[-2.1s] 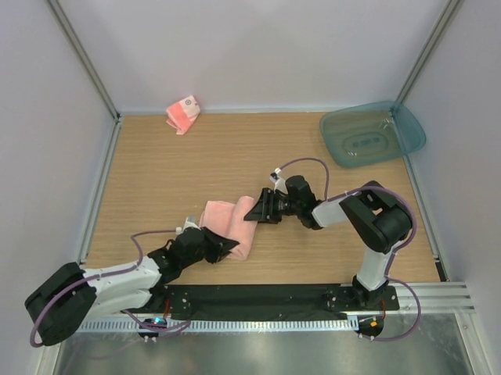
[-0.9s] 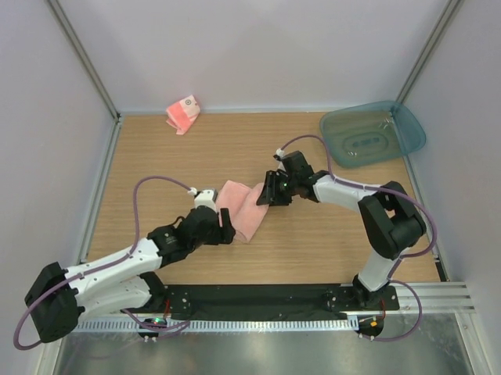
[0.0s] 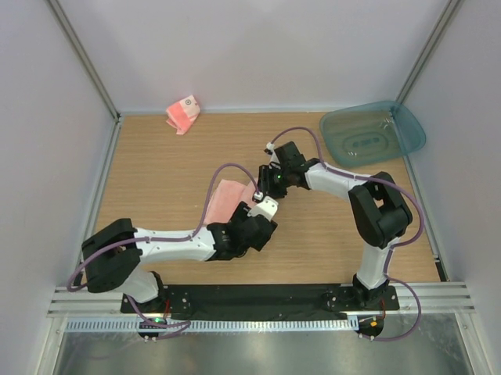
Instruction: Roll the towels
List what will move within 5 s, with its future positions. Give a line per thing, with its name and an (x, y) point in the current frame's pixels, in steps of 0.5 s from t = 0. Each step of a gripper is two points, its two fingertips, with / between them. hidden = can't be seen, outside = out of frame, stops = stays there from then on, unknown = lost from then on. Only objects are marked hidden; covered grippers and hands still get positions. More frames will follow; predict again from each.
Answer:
plain pink towel: (233, 206) (232, 205) (229, 204) (246, 208) (262, 214) (261, 220) (256, 223) (253, 223) (251, 222) (247, 221) (247, 216)
robot's left gripper: (242, 220)/(261, 232) (236, 219)/(257, 229) (230, 219)/(251, 225) (239, 219)/(249, 221) (256, 232)/(265, 233) (256, 237)/(262, 234) (249, 240)/(252, 234) (246, 242)/(248, 235) (246, 240)/(247, 234) (245, 242)/(248, 226) (239, 235)/(251, 219)
robot's right gripper: (254, 199)/(262, 200) (251, 198)/(259, 199) (248, 196)/(256, 197) (251, 190)/(265, 193) (287, 172)/(305, 180) (291, 178)/(310, 187) (279, 202)/(297, 209) (258, 213)/(273, 218) (250, 214)/(262, 218) (246, 212)/(253, 215) (245, 208)/(254, 208)

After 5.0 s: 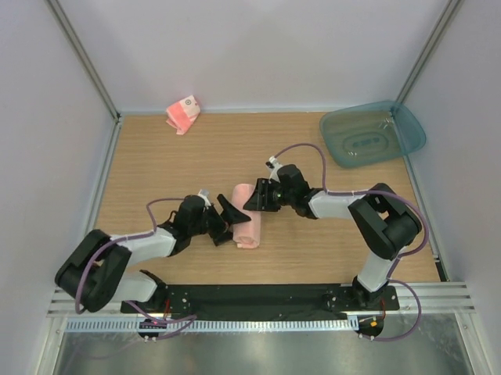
plain pink towel: (247, 216) (247, 214) (249, 212) (252, 210) (255, 210) (255, 212) (254, 214) (256, 218) (254, 220) (257, 213) (305, 173)
robot's left gripper: (237, 234)/(249, 218) (219, 233)/(238, 221) (222, 224)/(241, 214) (232, 221)/(246, 214) (233, 220)/(246, 213) (232, 219)/(245, 213) (243, 231)/(257, 227) (240, 235)/(255, 233) (231, 237)/(250, 235) (210, 202)/(235, 199) (186, 217)/(213, 214)
robot's right gripper: (246, 207)/(254, 207) (246, 206)/(254, 206) (246, 205)/(255, 205) (242, 204)/(259, 204) (256, 204)/(271, 208) (249, 215)/(263, 219) (242, 207)/(254, 211) (239, 218)/(253, 217) (239, 224)/(246, 221) (246, 206)/(253, 207) (323, 116)/(331, 120)

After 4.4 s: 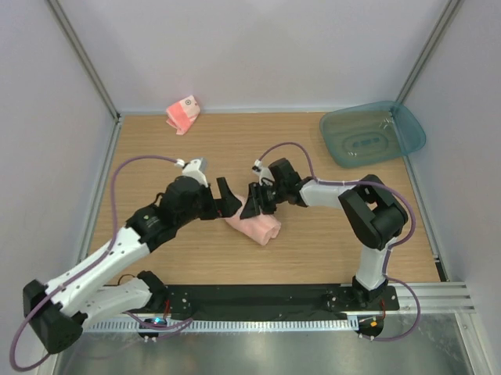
plain pink towel: (250, 219) (299, 178) (347, 137) (335, 139) (333, 140) (335, 139) stops
translucent teal bin: (372, 134) (372, 134) (372, 135) (364, 137) (360, 138) (362, 138) stops
robot's left gripper: (216, 205)/(241, 203) (189, 216)/(216, 213) (183, 216)/(211, 215) (182, 216)/(209, 214) (181, 216)/(209, 214) (181, 216)/(209, 214) (182, 216)/(210, 214) (182, 216)/(210, 215) (178, 206)/(208, 202) (166, 163)/(192, 151) (170, 141)/(188, 127)
robot's right gripper: (242, 216)/(249, 216) (313, 121)/(320, 125) (341, 133)/(348, 137) (324, 138)/(329, 144) (327, 137)/(335, 146) (329, 133)/(344, 146) (333, 129)/(349, 142) (348, 114)/(367, 126) (289, 122)/(314, 126) (261, 175)/(286, 173) (266, 194)/(290, 190)

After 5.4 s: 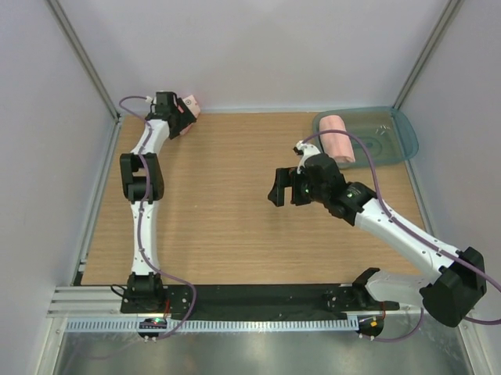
pink rabbit-print towel: (183, 114) (185, 113) (190, 116) (211, 135) (248, 179) (266, 201) (266, 201) (266, 201) (266, 201) (259, 203) (248, 206)
robot's left gripper: (181, 132)/(195, 120) (192, 127)/(192, 126) (190, 90)/(190, 90) (206, 81)/(206, 81) (258, 148)/(262, 147) (224, 197)/(253, 193) (191, 201)/(216, 191) (203, 199)/(223, 190) (218, 193)/(218, 193) (191, 196)/(191, 196) (176, 210)/(176, 210)
robot's right gripper: (269, 196)/(294, 192) (269, 198)/(293, 194) (269, 201)/(293, 198) (276, 192)/(302, 189) (303, 177)/(333, 177) (313, 179)/(345, 181) (285, 221)/(311, 220) (283, 222)/(309, 222) (279, 228)/(304, 228) (273, 234)/(297, 235) (279, 202)/(305, 204)

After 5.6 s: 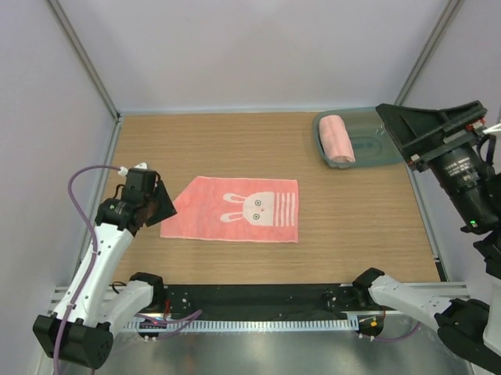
robot's left gripper: (163, 216)/(175, 210) (159, 193)/(178, 185) (167, 195)/(185, 189) (185, 194)/(189, 192) (169, 176)/(193, 173) (166, 195)/(193, 191) (170, 205)/(197, 199) (155, 207)/(182, 199) stops
robot's right gripper: (374, 102)/(382, 119) (351, 104)/(372, 122) (370, 106)/(390, 123) (369, 109)/(389, 126) (388, 112)/(406, 127) (380, 112)/(399, 127) (365, 109)/(387, 123) (362, 110)/(383, 123) (364, 112)/(384, 126) (358, 111)/(378, 124) (311, 147)/(338, 157)

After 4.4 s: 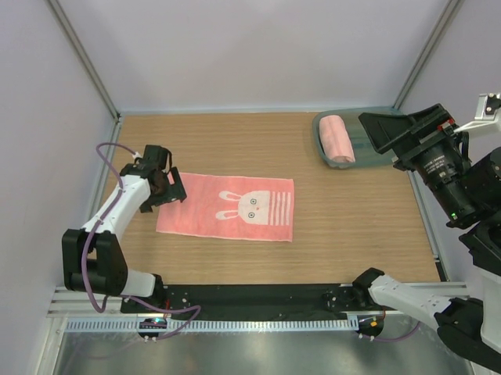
pink rabbit-print towel: (227, 206) (227, 206) (227, 206) (227, 206) (227, 206) (235, 208) (248, 210) stops
robot's left gripper: (154, 210)/(180, 200) (156, 210)/(182, 199) (154, 207)/(179, 194) (155, 207)/(179, 194) (154, 207)/(177, 193) (154, 207)/(177, 193) (178, 230)/(200, 218) (176, 242)/(194, 230) (179, 246)/(192, 237) (188, 238)/(188, 238) (185, 238)/(185, 238)
robot's right gripper: (359, 112)/(379, 125) (323, 137)/(348, 147) (289, 212)/(314, 219) (281, 227)/(296, 231) (284, 233)/(294, 236) (293, 233)/(294, 233) (305, 226)/(328, 233) (308, 222)/(332, 228) (308, 222)/(332, 229) (309, 226)/(331, 233) (314, 230)/(327, 236)

